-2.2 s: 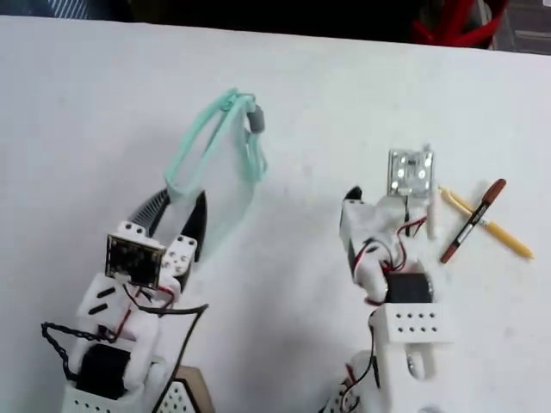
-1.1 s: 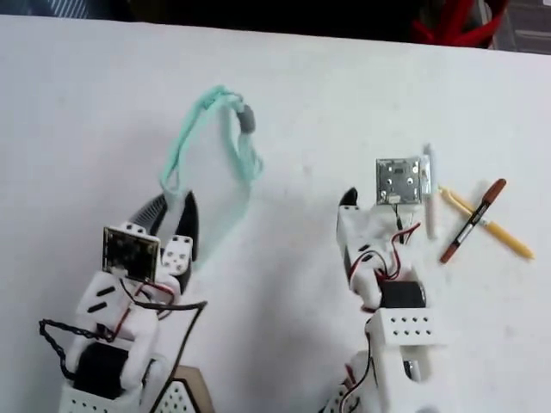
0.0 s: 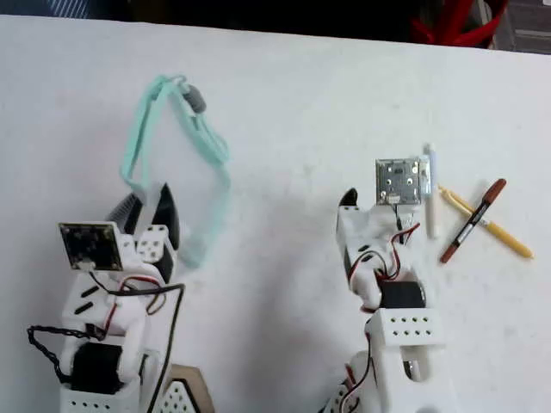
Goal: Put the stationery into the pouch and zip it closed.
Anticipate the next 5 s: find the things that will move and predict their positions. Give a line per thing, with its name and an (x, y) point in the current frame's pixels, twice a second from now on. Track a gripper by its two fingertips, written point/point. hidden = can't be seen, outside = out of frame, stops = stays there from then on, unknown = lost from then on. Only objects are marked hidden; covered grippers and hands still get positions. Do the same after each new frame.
translucent pouch with mint zipper: (176, 165) (202, 166) stops
red and black marker: (474, 220) (474, 220) hidden (474, 220) (474, 220) (474, 220) (472, 219) (470, 216) (468, 214) (476, 183) (414, 123)
left gripper: (138, 190)/(165, 182) (166, 193)/(203, 194) (168, 194)/(207, 194) stops
right gripper: (354, 188)/(389, 186) (360, 188)/(396, 187) (414, 175)/(451, 185) (469, 182)/(502, 199) (480, 189)/(509, 207) (477, 190)/(505, 207) (478, 190)/(502, 204) (482, 189)/(500, 200) (485, 188)/(497, 196) (499, 146)/(510, 152) (436, 52)/(456, 55)

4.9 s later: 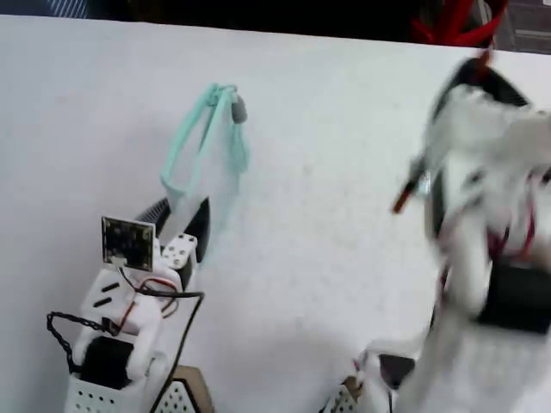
red and black marker: (442, 132) (303, 84) (182, 65) (158, 73) (188, 128) hidden hidden hidden hidden hidden hidden
right gripper: (469, 60)/(487, 65) (303, 22)/(331, 15) (164, 13)/(190, 0) (129, 17)/(153, 13) (166, 87)/(186, 80) (240, 118)/(265, 113) (340, 125)/(374, 121) (439, 132)/(484, 129) (446, 177)/(477, 163) (451, 206)/(474, 188) (453, 207)/(466, 196)

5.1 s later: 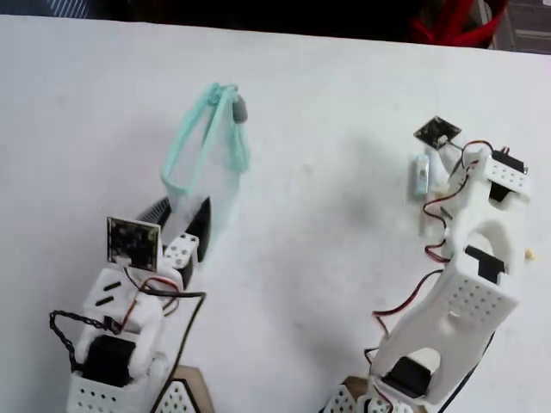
yellow pen: (486, 222) (502, 233) (500, 234) (493, 233) hidden (289, 120) (203, 78) (204, 115) hidden hidden hidden
right gripper: (454, 207)/(464, 198) (471, 211)/(481, 202) (471, 210)/(482, 202) (466, 209)/(479, 201) (406, 178)/(430, 172) (277, 102)/(308, 94) (185, 57)/(211, 49) (188, 97)/(209, 88) (187, 125)/(211, 107) (186, 150)/(215, 121) (238, 126)/(275, 96)

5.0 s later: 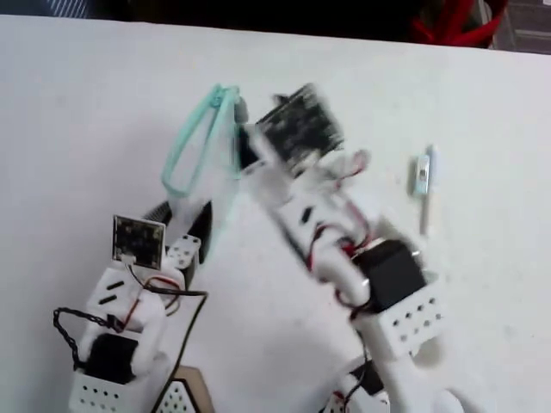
translucent pouch with mint zipper: (206, 169) (206, 169) (206, 169) (203, 169) (224, 169) (258, 171) (263, 175) (255, 178) (249, 178) (243, 179) (239, 179)
left gripper: (171, 200)/(211, 200) (171, 200)/(211, 200) (171, 200)/(211, 200) (169, 201)/(206, 201) (187, 201)/(221, 200) (215, 200)/(248, 200) (221, 205)/(252, 210) (213, 206)/(248, 213) (207, 205)/(244, 210) (201, 204)/(240, 208) (197, 203)/(237, 206)
right gripper: (238, 126)/(275, 96) (351, 157)/(395, 150) (352, 182)/(392, 178) (352, 182)/(392, 178) (357, 182)/(396, 179) (364, 182)/(403, 180) (364, 182)/(403, 180) (366, 182)/(405, 181) (377, 183)/(415, 184) (388, 184)/(426, 188) (397, 182)/(434, 188)

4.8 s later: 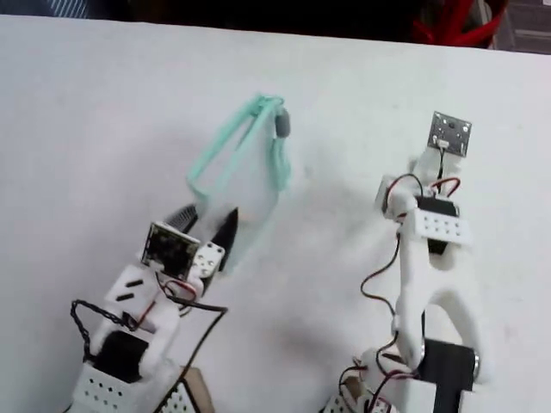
right gripper: (394, 184)/(432, 190) (401, 178)/(437, 185) (407, 173)/(441, 180) (412, 169)/(443, 177) (412, 169)/(437, 176) (411, 170)/(434, 176) (400, 172)/(423, 176) (383, 176)/(406, 176) (369, 179)/(394, 177) (368, 180)/(399, 179) (367, 180)/(399, 180)

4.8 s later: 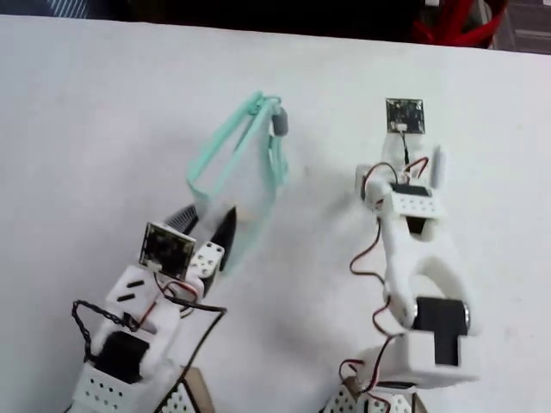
light blue eraser: hidden hidden (377, 188) (376, 188) (368, 146) (338, 120) (265, 124) (217, 100) (234, 109) (241, 111) (232, 106)
right gripper: (368, 182)/(401, 180) (366, 179)/(395, 180) (368, 181)/(387, 182) (368, 181)/(385, 182) (356, 138)/(377, 137) (321, 113)/(348, 108) (247, 114)/(274, 105) (199, 88)/(222, 77) (217, 96)/(241, 86) (224, 97)/(249, 87) (215, 94)/(238, 84)

